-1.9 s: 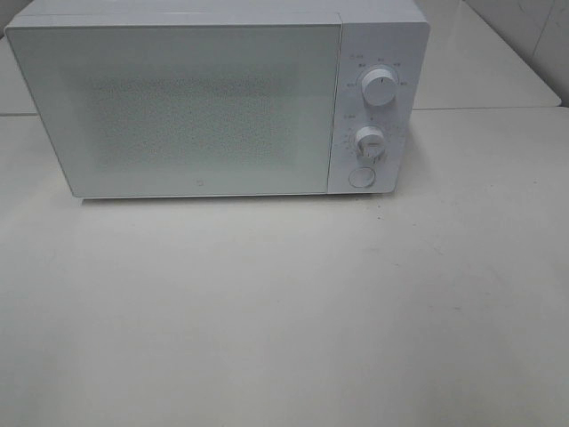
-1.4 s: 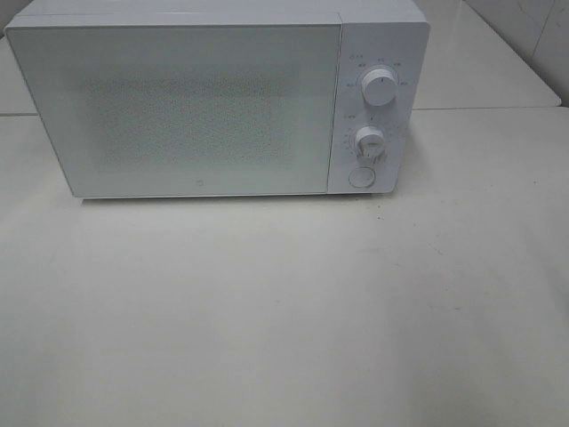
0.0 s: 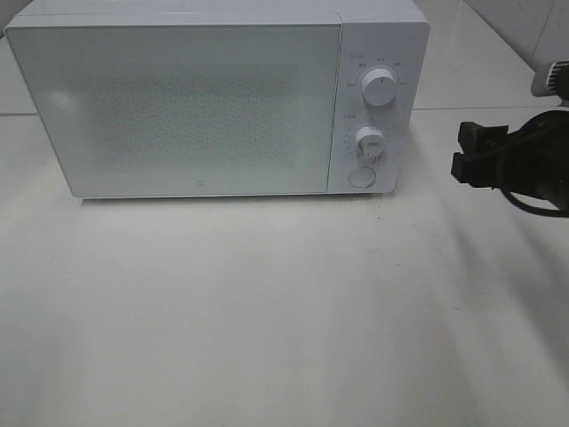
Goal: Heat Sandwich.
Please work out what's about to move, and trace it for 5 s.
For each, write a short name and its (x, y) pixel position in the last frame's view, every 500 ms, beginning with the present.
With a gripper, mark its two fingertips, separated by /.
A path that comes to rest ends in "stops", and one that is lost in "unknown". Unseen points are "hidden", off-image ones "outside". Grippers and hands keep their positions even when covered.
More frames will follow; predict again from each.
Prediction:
black robot gripper: (461, 129)/(468, 127) (406, 164)/(412, 163) (363, 182)/(369, 182) (366, 173)/(372, 175) (381, 161)/(385, 165) (395, 166)/(396, 173) (386, 183)/(387, 189) (377, 195)/(378, 201) (369, 185)/(369, 192) (361, 176)/(361, 182) (361, 173)/(361, 180)

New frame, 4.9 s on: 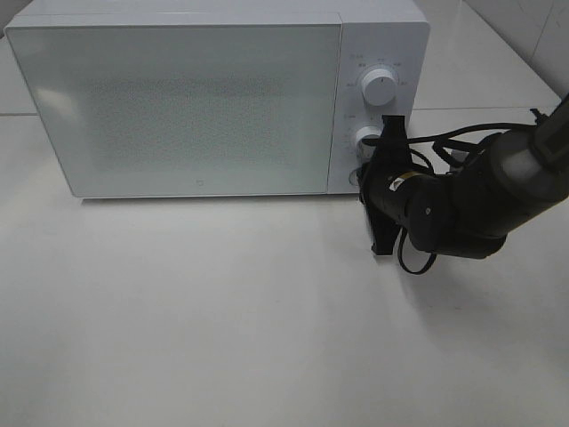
white microwave door: (187, 111) (187, 111) (174, 134) (137, 181) (94, 212) stops
black robot gripper: (361, 173)/(361, 180) (361, 173)/(361, 179) (358, 173)/(358, 180) (357, 173)/(357, 180) (358, 173)/(358, 180) (360, 173)/(360, 179) (357, 191)/(358, 198) (352, 212)/(353, 219) (351, 244)/(352, 252) (364, 263)/(371, 271) (389, 278)/(400, 285)

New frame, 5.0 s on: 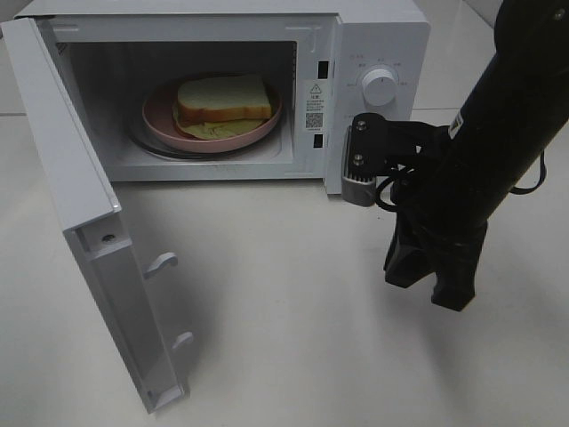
black robot gripper: (389, 278)/(400, 285) (421, 274)/(432, 280) (423, 290)/(423, 301) (397, 239)/(394, 261) (345, 181)/(342, 217) (295, 147)/(293, 193) (261, 131)/(259, 181) (244, 124)/(242, 174) (234, 121)/(233, 168) (229, 123)/(229, 160) (230, 136)/(230, 147)

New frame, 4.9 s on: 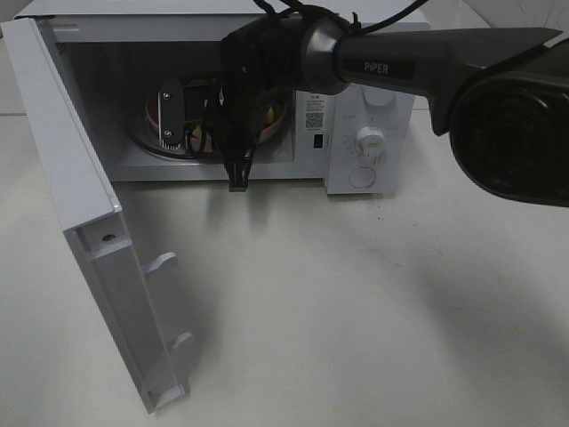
pink plate with sandwich: (216, 113) (219, 114) (220, 117) (218, 124) (217, 132) (221, 139) (232, 150) (259, 165) (299, 181) (354, 209) (423, 224)
black robot gripper: (229, 136)/(229, 147) (232, 137)/(232, 147) (234, 139)/(233, 149) (238, 142)/(234, 152) (246, 146)/(241, 156) (258, 152)/(252, 163) (276, 165)/(269, 175) (309, 180)/(302, 192) (362, 199)/(354, 211) (431, 228)/(423, 242) (513, 244)/(505, 258)

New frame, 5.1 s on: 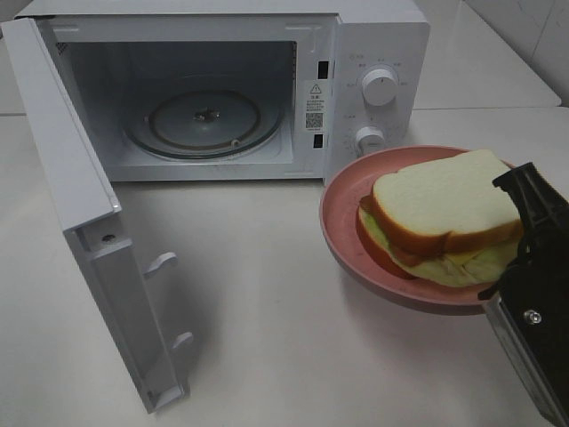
pink plate with sandwich: (437, 227) (508, 217) (565, 207) (567, 198) (567, 191) hidden hidden hidden hidden hidden hidden
black robot gripper: (529, 247)/(521, 262) outside outside (567, 220)/(567, 233) (567, 206)/(567, 219) (567, 193)/(567, 204) (567, 186)/(567, 197) (567, 202)/(567, 214) (567, 232)/(567, 243) (567, 253)/(567, 263) (567, 261)/(567, 271)

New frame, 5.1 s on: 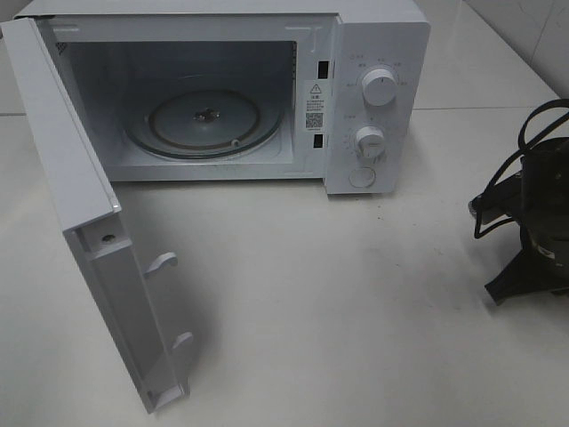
black robot gripper: (567, 262)/(567, 271) (567, 251)/(547, 285) (567, 230)/(528, 280) (567, 213)/(531, 266) (567, 197)/(541, 250) outside outside outside outside outside outside

